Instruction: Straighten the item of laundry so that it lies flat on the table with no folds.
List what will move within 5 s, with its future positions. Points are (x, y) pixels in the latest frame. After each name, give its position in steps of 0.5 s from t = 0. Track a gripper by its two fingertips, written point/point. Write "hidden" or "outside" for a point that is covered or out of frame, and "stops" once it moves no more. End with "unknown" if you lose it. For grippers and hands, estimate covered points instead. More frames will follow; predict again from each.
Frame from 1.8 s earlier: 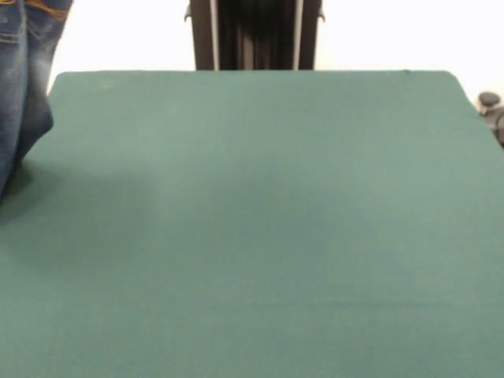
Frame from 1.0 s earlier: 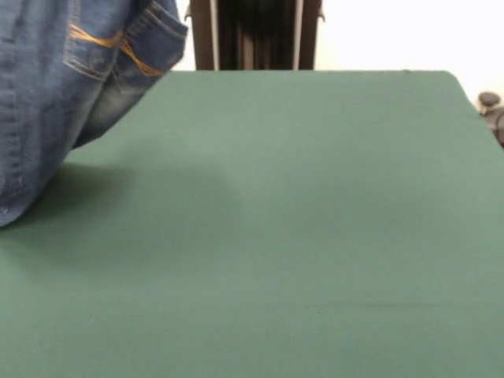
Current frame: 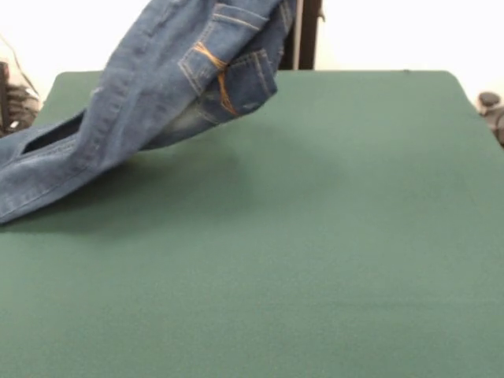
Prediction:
blue jeans: (145, 99) (165, 104) (189, 117) (218, 129) (238, 134) (241, 143) (238, 151) stops
robot gripper: outside outside (369, 0)/(376, 3) (392, 3)/(400, 8) (414, 8)/(425, 14) (421, 5)/(439, 14) (421, 0)/(446, 9) outside (260, 20)/(291, 31) (257, 59)/(289, 76) (268, 92)/(298, 108)

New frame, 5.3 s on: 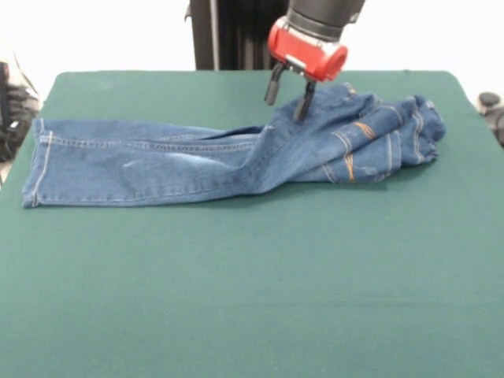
blue jeans: (238, 151) (238, 151) (238, 152) (238, 151) (239, 152) (239, 160) (247, 166) (256, 179) (265, 196) (280, 218) (285, 225)
robot gripper: (269, 103)/(298, 120) (266, 108)/(293, 124) (276, 117)/(285, 123) (280, 115)/(289, 120) (295, 112)/(303, 118) (309, 147)/(317, 153) (320, 194)/(327, 200) (329, 250)/(337, 257) (341, 272)/(349, 280) (364, 290)/(374, 300) (378, 302)/(391, 313)

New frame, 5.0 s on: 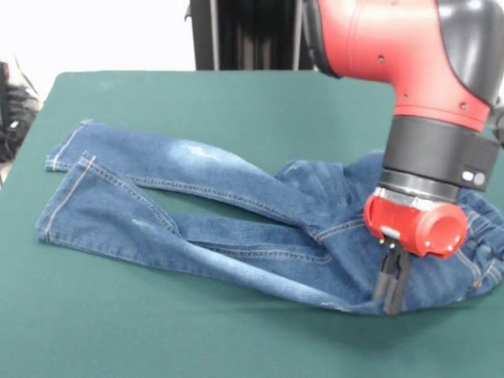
robot gripper: (378, 302)/(391, 313) (415, 219)/(452, 238) (365, 126)/(396, 142) (256, 103)/(272, 114) (286, 127)/(308, 139) (341, 145)/(366, 157) (350, 158)/(375, 172) (362, 170)/(387, 184) (368, 179)/(389, 191) (378, 178)/(388, 184) (374, 171)/(381, 176)

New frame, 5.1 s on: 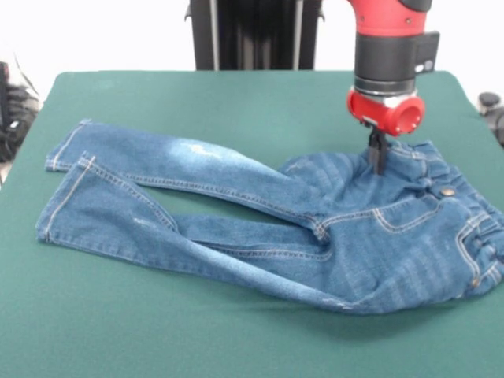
blue jeans: (287, 223) (286, 219) (286, 216) (286, 213) (285, 205) (286, 200) stops
robot gripper: (373, 169)/(380, 174) (369, 164)/(375, 168) (376, 163)/(382, 168) (386, 162)/(393, 166) (406, 155)/(412, 159) (422, 147)/(431, 153) (407, 130)/(426, 143) (345, 83)/(361, 97) (264, 43)/(276, 56) (226, 64)/(236, 78) (189, 103)/(197, 119)

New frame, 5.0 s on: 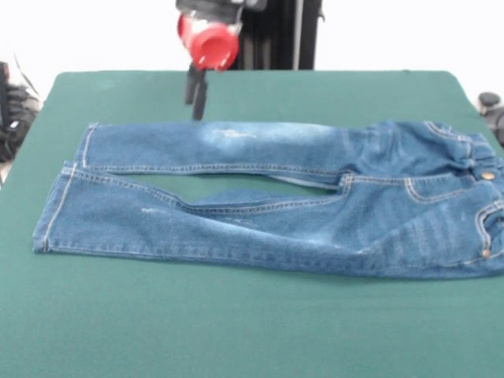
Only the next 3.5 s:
robot gripper: (189, 103)/(197, 119) (131, 138)/(135, 155) (62, 140)/(61, 157) (41, 148)/(39, 165) (72, 178)/(75, 198) (99, 193)/(106, 213) (97, 197)/(103, 217) (98, 203)/(100, 209)

